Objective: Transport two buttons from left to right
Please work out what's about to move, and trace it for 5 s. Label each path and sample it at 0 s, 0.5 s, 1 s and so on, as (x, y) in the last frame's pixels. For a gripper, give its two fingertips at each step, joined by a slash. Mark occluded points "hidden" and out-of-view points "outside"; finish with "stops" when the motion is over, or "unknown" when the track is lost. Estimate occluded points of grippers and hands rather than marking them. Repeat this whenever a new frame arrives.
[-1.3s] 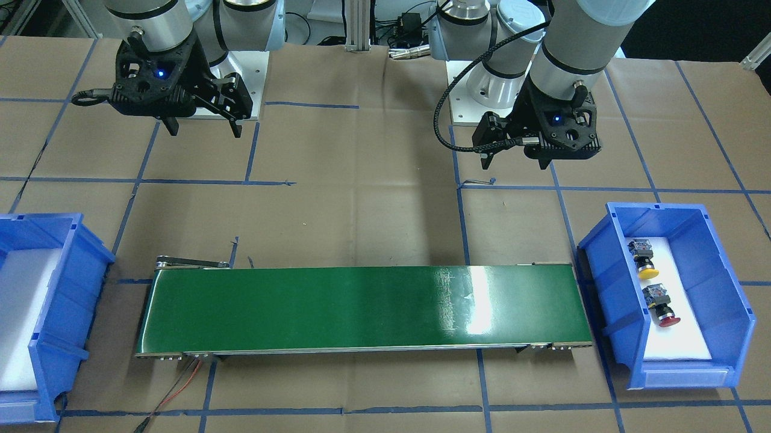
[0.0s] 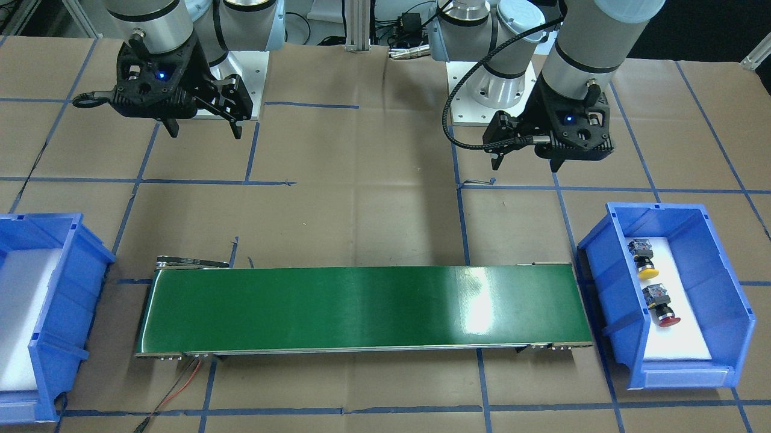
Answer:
yellow push button: (643, 259) (643, 259) (643, 259) (643, 259) (643, 259) (643, 259) (643, 259) (643, 259) (643, 259) (667, 248) (695, 236)
robot's left gripper: (550, 168)/(497, 166) (626, 181)/(573, 178) (697, 179)/(648, 176) (711, 197)/(664, 193) (694, 222)/(650, 218) (681, 239)/(638, 236) (669, 254)/(629, 250) (658, 259)/(619, 256) (653, 259)/(622, 257) (655, 259)/(638, 258) (691, 241)/(672, 240)

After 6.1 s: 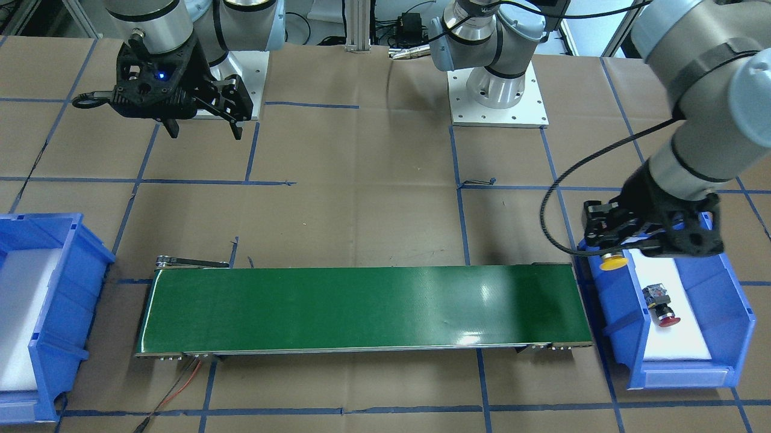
yellow push button: (610, 247) (582, 264) (555, 281) (528, 299) (515, 301) (504, 302) (493, 302) (482, 302) (470, 302) (457, 302) (445, 303)
robot's left gripper: (615, 240)/(591, 240) (551, 269)/(529, 269) (539, 291)/(518, 290) (533, 295)/(513, 294) (556, 295)/(509, 292) (581, 251)/(527, 248) (591, 219)/(535, 217) (646, 225)/(592, 225) (713, 227)/(661, 224) (753, 244)/(703, 240) (745, 271)/(696, 269)

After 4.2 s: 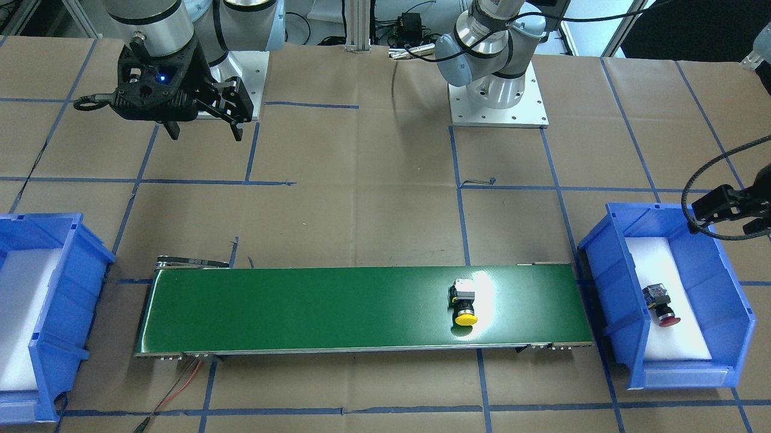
yellow push button: (464, 302) (452, 302) (439, 303) (427, 304) (415, 304) (403, 304) (391, 304) (380, 304) (369, 304) (358, 305) (346, 305)
red push button: (660, 304) (660, 304) (660, 304) (660, 304) (660, 304) (661, 304) (665, 303) (694, 283) (697, 269) (655, 266) (614, 262)
robot's left gripper: (740, 233)/(689, 229) (750, 253)/(701, 251) (735, 286)/(687, 285) (703, 298)/(659, 297) (685, 302)/(642, 302) (679, 307)/(638, 306) (669, 311)/(647, 311) (688, 305)/(669, 305) (723, 257)/(702, 257) (711, 240)/(689, 240) (646, 260)/(623, 261)
robot's right gripper: (238, 137)/(180, 135) (238, 137)/(180, 135) (238, 139)/(181, 137) (241, 149)/(184, 147) (241, 153)/(184, 151) stops

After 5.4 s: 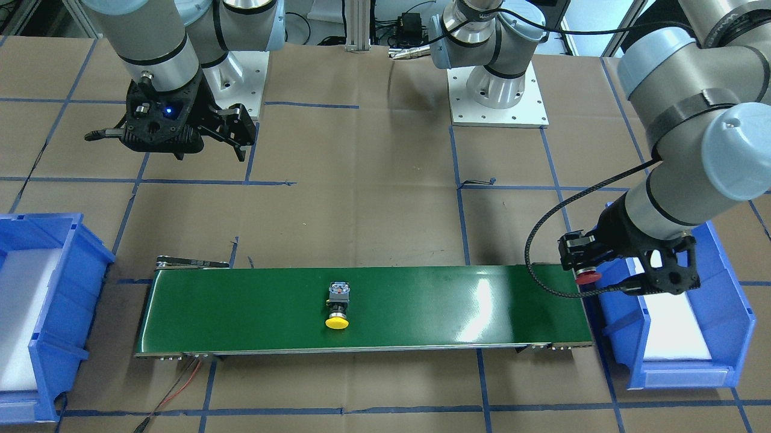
yellow push button: (337, 306) (327, 306) (316, 306) (304, 306) (292, 307) (281, 307) (270, 307) (259, 307) (248, 308) stops
red push button: (583, 260) (568, 274) (552, 289) (542, 294) (534, 297) (525, 297) (515, 297) (505, 297) (495, 297) (484, 297) (473, 297)
robot's left gripper: (588, 262)/(567, 264) (569, 278)/(547, 278) (557, 294)/(537, 294) (552, 300)/(532, 300) (564, 299)/(524, 299) (581, 280)/(533, 280) (572, 230)/(522, 233) (544, 175)/(492, 177) stops
robot's right gripper: (241, 157)/(185, 155) (241, 170)/(185, 168) (242, 213)/(186, 212) (243, 250)/(187, 249) (254, 263)/(201, 262) (255, 283)/(202, 280) (258, 294)/(207, 289) (262, 306)/(212, 300) (265, 311)/(218, 305) (264, 313)/(221, 309) (248, 314)/(226, 313)

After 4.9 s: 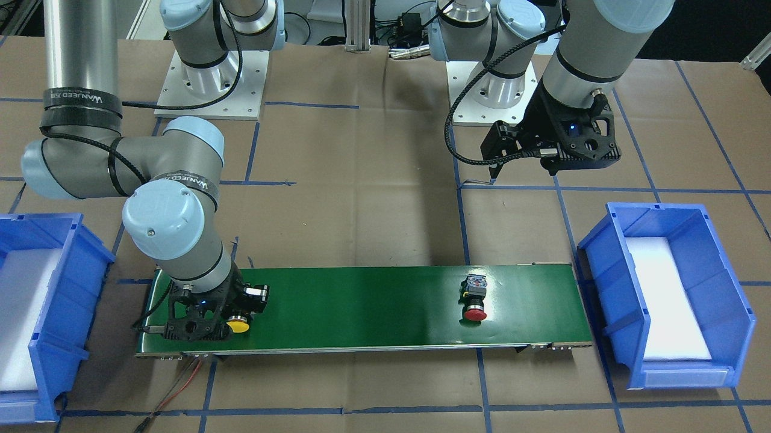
yellow push button: (242, 309) hidden hidden hidden hidden (24, 290) (25, 293) stops
red push button: (475, 297) (463, 298) (452, 298) (441, 298) (430, 299) (418, 299) (406, 300) (395, 300) (383, 300) (371, 300) (359, 300)
robot's right gripper: (250, 313)/(229, 313) (154, 297)/(128, 297) outside (2, 275)/outside (31, 283)/(8, 283) (39, 293)/(17, 293) (37, 296)/outside (21, 281)/outside (56, 246)/outside (158, 242)/(99, 228) (192, 243)/(134, 228)

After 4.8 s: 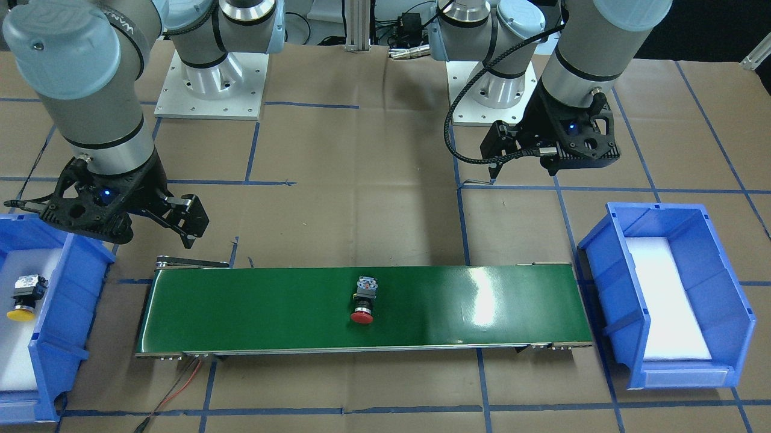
red push button: (364, 300) (352, 300) (340, 300) (328, 301) (315, 301) (302, 301) (289, 302) (277, 302) (265, 303) (252, 304) (228, 306)
robot's right gripper: (187, 242)/(128, 227) (201, 245)/(143, 231) (208, 252)/(149, 240) (210, 256)/(151, 244) (212, 259)/(154, 247) (238, 266)/(181, 256) (265, 290)/(212, 283) (285, 296)/(236, 291) (285, 299)/(239, 293) (277, 297)/(234, 291) (250, 302)/(225, 299)

